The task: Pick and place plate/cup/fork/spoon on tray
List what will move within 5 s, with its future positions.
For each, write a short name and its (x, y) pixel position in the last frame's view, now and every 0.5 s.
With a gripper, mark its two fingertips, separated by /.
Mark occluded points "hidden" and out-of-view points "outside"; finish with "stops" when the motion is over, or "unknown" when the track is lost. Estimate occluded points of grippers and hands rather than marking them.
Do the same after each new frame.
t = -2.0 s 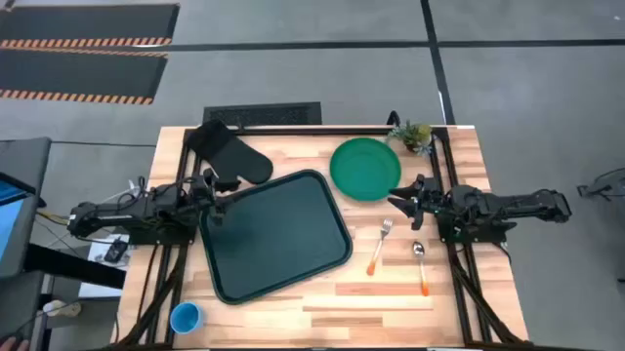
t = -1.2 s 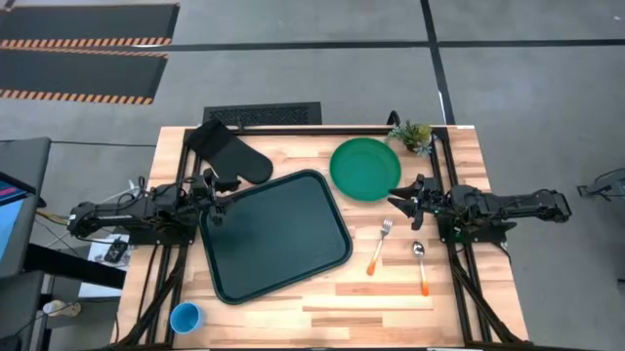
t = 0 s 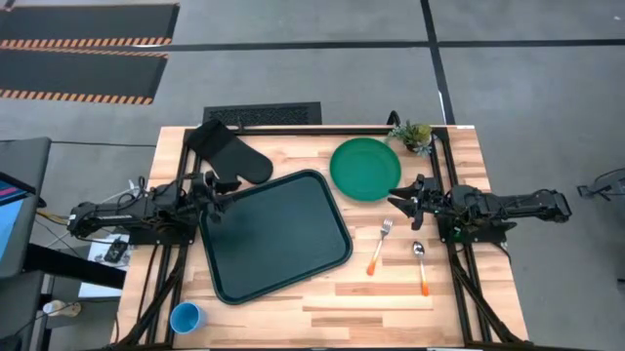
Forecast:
blue plastic cup: (186, 318) (186, 318) (186, 318) (186, 318) (186, 318) (186, 318) (187, 319) (188, 321) (190, 325) (211, 306) (231, 255)
robot's left gripper: (241, 185)/(242, 194) (236, 175)/(237, 177) (229, 166)/(225, 164) (242, 189)/(238, 191) (213, 272)/(215, 282) (186, 299)/(187, 314) (186, 300)/(187, 316) (186, 296)/(187, 311) (184, 316)/(184, 316) (202, 326)/(202, 326) (226, 236)/(226, 236)
robot's right gripper: (387, 199)/(389, 191) (388, 197)/(389, 189) (399, 177)/(398, 172) (366, 172)/(370, 162) (370, 199)/(372, 189) (368, 196)/(371, 186) (360, 198)/(363, 187) (360, 198)/(363, 188) (360, 198)/(362, 188) (356, 196)/(359, 186) (350, 192)/(353, 182)

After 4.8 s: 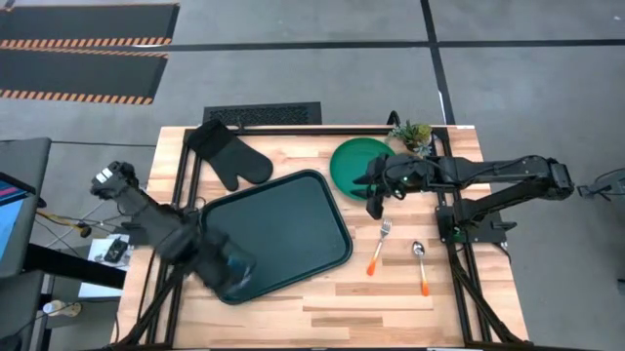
blue plastic cup: (235, 270) (225, 237) (218, 215) (216, 214) stops
robot's left gripper: (218, 269)/(218, 269) (215, 218)/(215, 218) (204, 217)/(204, 217) (204, 216)/(205, 216) (202, 216)/(208, 216) (197, 213)/(212, 213) (197, 205)/(214, 206) (217, 186)/(233, 185) (228, 174)/(242, 175) stops
robot's right gripper: (351, 193)/(353, 182) (350, 192)/(353, 182) (350, 192)/(353, 182) (350, 192)/(353, 182) (350, 192)/(353, 182) (350, 192)/(353, 182) (351, 187)/(355, 178) (390, 174)/(401, 175) (391, 175)/(400, 178) (395, 177)/(401, 180) (397, 179)/(397, 179)

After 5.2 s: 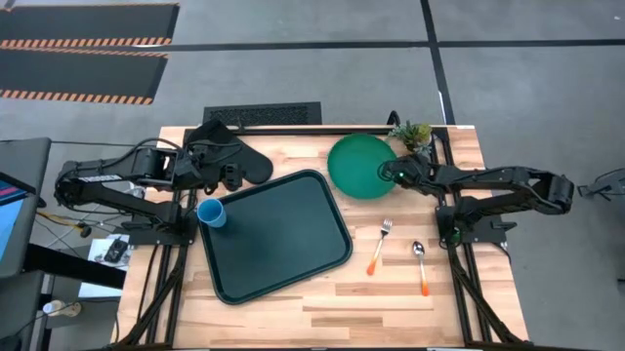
green round plate: (362, 167) (326, 171) (295, 226) (265, 252) (250, 253) stops
robot's right gripper: (394, 174)/(394, 174) (358, 165)/(358, 165) (322, 208)/(322, 208) (282, 216)/(282, 216) (272, 224)/(273, 224) (273, 223)/(273, 222) (273, 221)/(274, 221) (272, 222)/(273, 220) (271, 223)/(274, 220) (272, 225)/(278, 219) (328, 199)/(337, 188)

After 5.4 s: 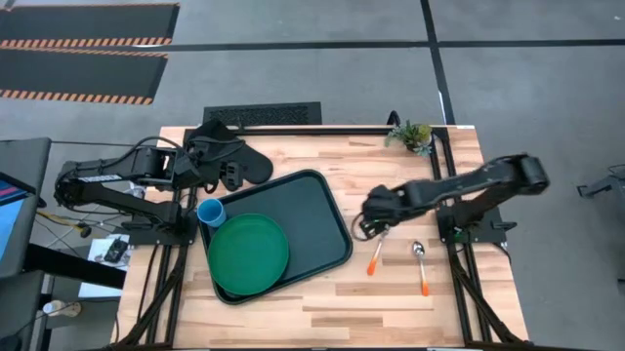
orange-handled fork: (379, 247) (379, 247) (379, 247) (375, 245) (357, 233) (331, 229) (303, 237) (300, 242) (305, 242) stops
robot's right gripper: (374, 224)/(385, 217) (387, 219)/(398, 214) (382, 223)/(392, 217) (384, 224)/(386, 223) (377, 217)/(378, 217) (323, 197)/(323, 197) (294, 214)/(294, 214) (291, 218)/(291, 218) (295, 216)/(295, 215) (295, 215)/(297, 212) (301, 207)/(305, 200)

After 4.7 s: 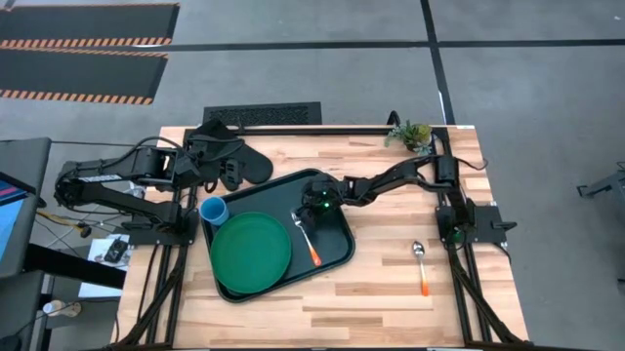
orange-handled spoon: (421, 267) (421, 267) (421, 267) (421, 267) hidden hidden (342, 231) (326, 228) stops
robot's right gripper: (295, 215)/(298, 211) (321, 205)/(326, 199) (397, 238)/(407, 232) (418, 256)/(430, 248) (422, 253)/(429, 249) (398, 255)/(398, 254) (336, 219)/(337, 218) (317, 217)/(317, 217) (313, 219)/(313, 219) (316, 222)/(318, 221) (317, 223)/(319, 221)

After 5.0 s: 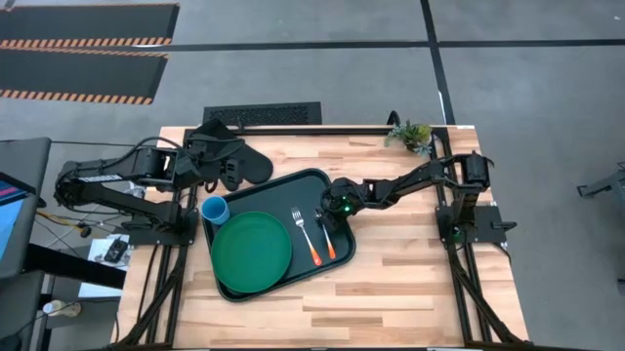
robot's left gripper: (227, 157)/(242, 161) (227, 157)/(242, 161) (227, 158)/(242, 162) (228, 157)/(243, 162) (228, 155)/(238, 166) (244, 195)/(242, 210) (242, 207)/(239, 223) (242, 199)/(241, 216) (242, 197)/(241, 212) stops
robot's right gripper: (317, 223)/(319, 221) (316, 224)/(320, 219) (315, 213)/(319, 209) (349, 169)/(349, 162) (382, 180)/(377, 171) (401, 203)/(393, 192) (392, 212)/(385, 201) (394, 204)/(387, 194) (413, 192)/(406, 183) (398, 215)/(395, 203) (400, 230)/(394, 219)

